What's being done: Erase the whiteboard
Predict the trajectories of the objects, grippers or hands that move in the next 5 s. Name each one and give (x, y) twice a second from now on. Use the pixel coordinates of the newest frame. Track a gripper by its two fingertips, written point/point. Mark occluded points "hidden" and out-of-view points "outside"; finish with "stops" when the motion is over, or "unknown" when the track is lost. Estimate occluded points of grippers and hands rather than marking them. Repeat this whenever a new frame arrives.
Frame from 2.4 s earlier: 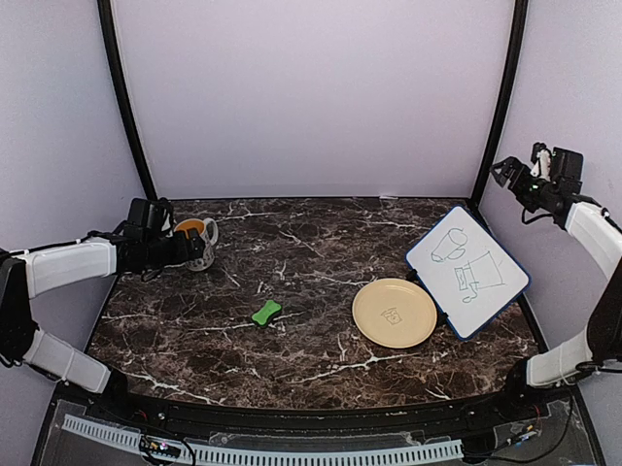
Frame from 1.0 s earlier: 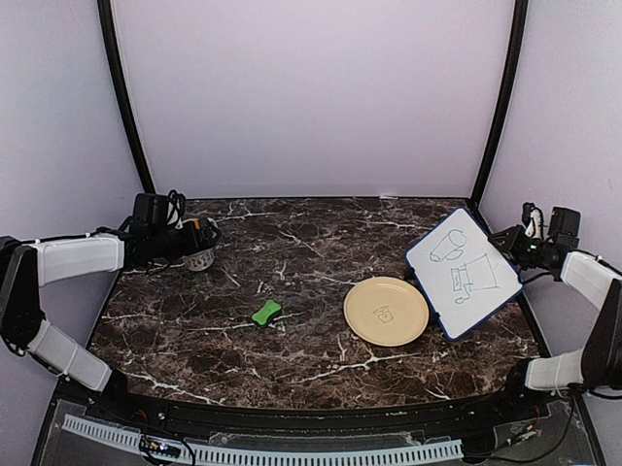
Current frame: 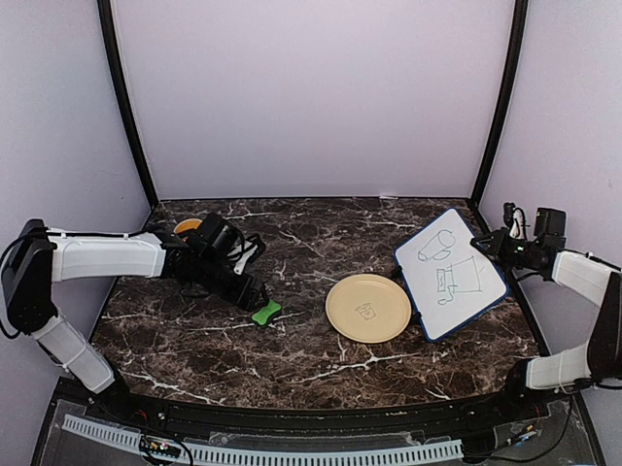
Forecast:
blue-framed whiteboard: (451, 275) (450, 275) (449, 275) (439, 276) (418, 280) (371, 292) (356, 296) stops
beige plate: (368, 308) (368, 308) (368, 308) (359, 309) (337, 316) (291, 341) (278, 349) stops
green eraser: (266, 313) (268, 313) (269, 312) (264, 304) (253, 283) (249, 271) (294, 262) (328, 252) (333, 248) (336, 250) (342, 254)
robot's left gripper: (243, 290)/(267, 302) (252, 300)/(270, 314) (257, 306)/(270, 317) (261, 307)/(268, 313) (245, 278)/(252, 281) (242, 270)/(249, 272) (292, 261)/(298, 264) (328, 248)/(334, 251) (340, 253)/(345, 257) (320, 241)/(325, 243) (342, 255)/(347, 259)
robot's right gripper: (472, 242)/(472, 243) (471, 242)/(472, 243) (471, 242)/(471, 242) (466, 242)/(466, 243) (435, 244)/(436, 244) (382, 252)/(382, 252) (368, 254)/(368, 254) stops

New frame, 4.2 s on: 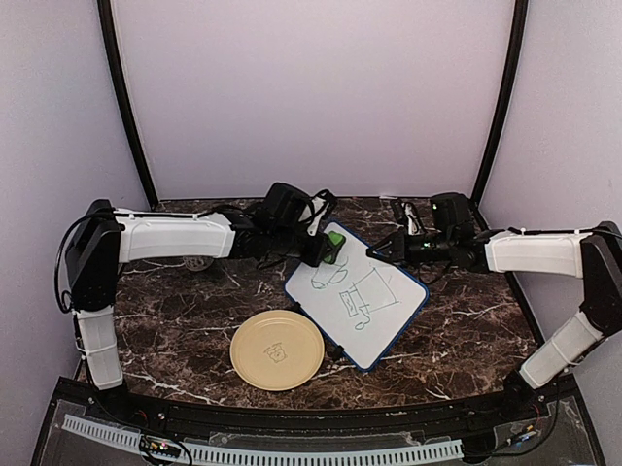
green eraser: (332, 248) (339, 252) (339, 255) (319, 253) (323, 256) (308, 276) (311, 273) (314, 268) (318, 272) (321, 269) (316, 284)
robot's left gripper: (327, 245)/(333, 248) (332, 248)/(338, 251) (331, 251)/(337, 254) (315, 254)/(321, 257) (320, 250)/(325, 252) (305, 278)/(310, 281) (316, 261)/(321, 264) (309, 271)/(314, 274) (312, 274)/(318, 277) (317, 267)/(323, 270) (312, 285)/(317, 288)

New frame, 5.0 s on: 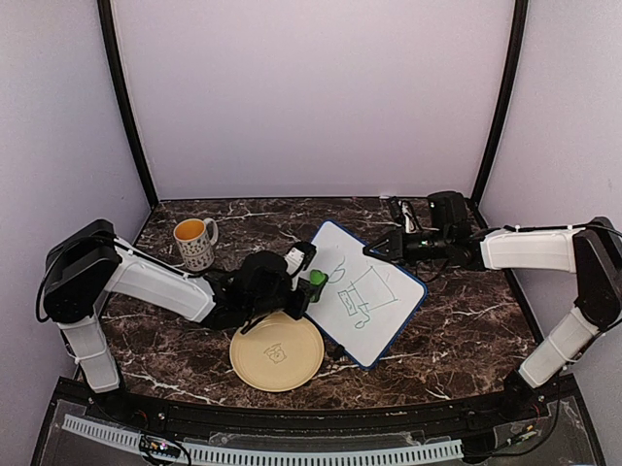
green eraser: (316, 285) (321, 273) (327, 268) (337, 269) (342, 264) (334, 274) (341, 258) (337, 267) stops
robot's left gripper: (312, 285)/(317, 288) (325, 253)/(331, 256) (317, 283)/(322, 287) (338, 263)/(343, 266) (334, 267)/(339, 271) (323, 282)/(327, 286) (337, 256)/(342, 259) (327, 264)/(337, 272) (329, 265)/(337, 270) stops

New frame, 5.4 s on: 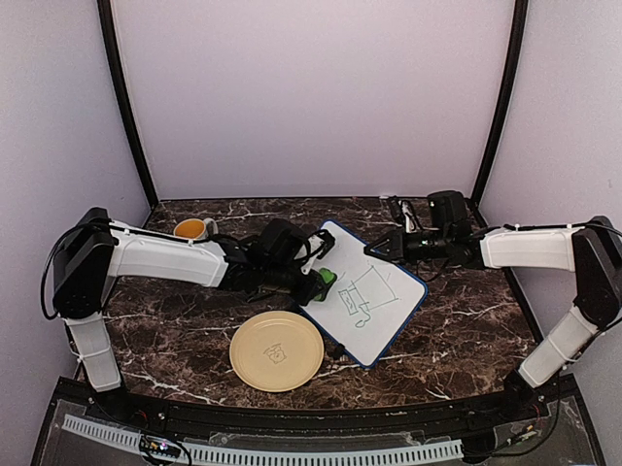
green eraser: (324, 284) (339, 266) (331, 282) (344, 266) (330, 286) (329, 254) (340, 256) (324, 254) (326, 277) (333, 301) (329, 282)
robot's left gripper: (318, 282)/(324, 286) (337, 264)/(343, 269) (324, 282)/(329, 288) (341, 260)/(347, 265) (326, 285)/(331, 290) (324, 250)/(330, 254) (343, 261)/(348, 266) (317, 249)/(323, 253) (326, 285)/(331, 290) (329, 300)/(334, 306) (330, 279)/(334, 285)

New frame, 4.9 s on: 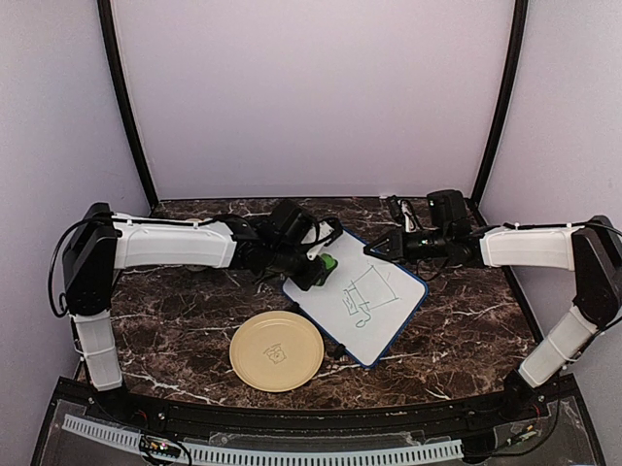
green eraser: (323, 270) (347, 315) (339, 287) (353, 294) (354, 289) (344, 271) (359, 271) (362, 269) (364, 269) (369, 271) (383, 286)
robot's left gripper: (321, 269)/(326, 274) (343, 311)/(347, 319) (336, 287)/(340, 293) (344, 283)/(349, 290) (354, 297)/(359, 304) (340, 268)/(345, 274) (363, 276)/(368, 282) (356, 265)/(362, 271) (362, 269)/(368, 275) (359, 266)/(365, 271) (379, 285)/(384, 291)

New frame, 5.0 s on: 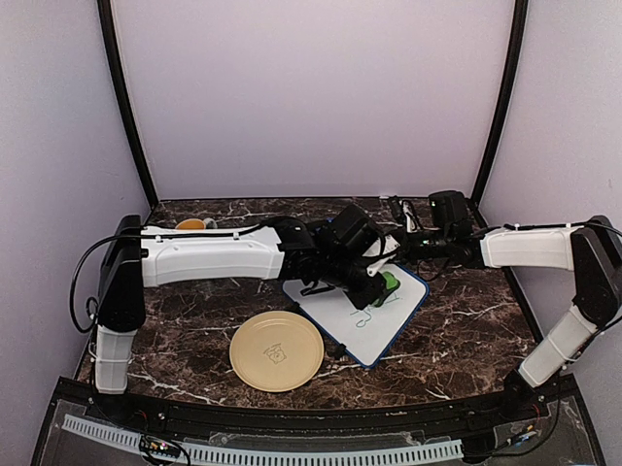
green eraser: (385, 288) (361, 271) (376, 285) (381, 288) (380, 286) (388, 300) (366, 271) (386, 304) (380, 284) (388, 295) (370, 289)
robot's left gripper: (379, 285)/(384, 291) (339, 257)/(345, 261) (377, 285)/(382, 291) (376, 286)/(380, 292) (367, 275)/(372, 281) (384, 298)/(388, 305) (360, 267)/(365, 272) (381, 299)/(385, 306) (378, 290)/(382, 298) (381, 286)/(385, 293) (373, 293)/(378, 299)

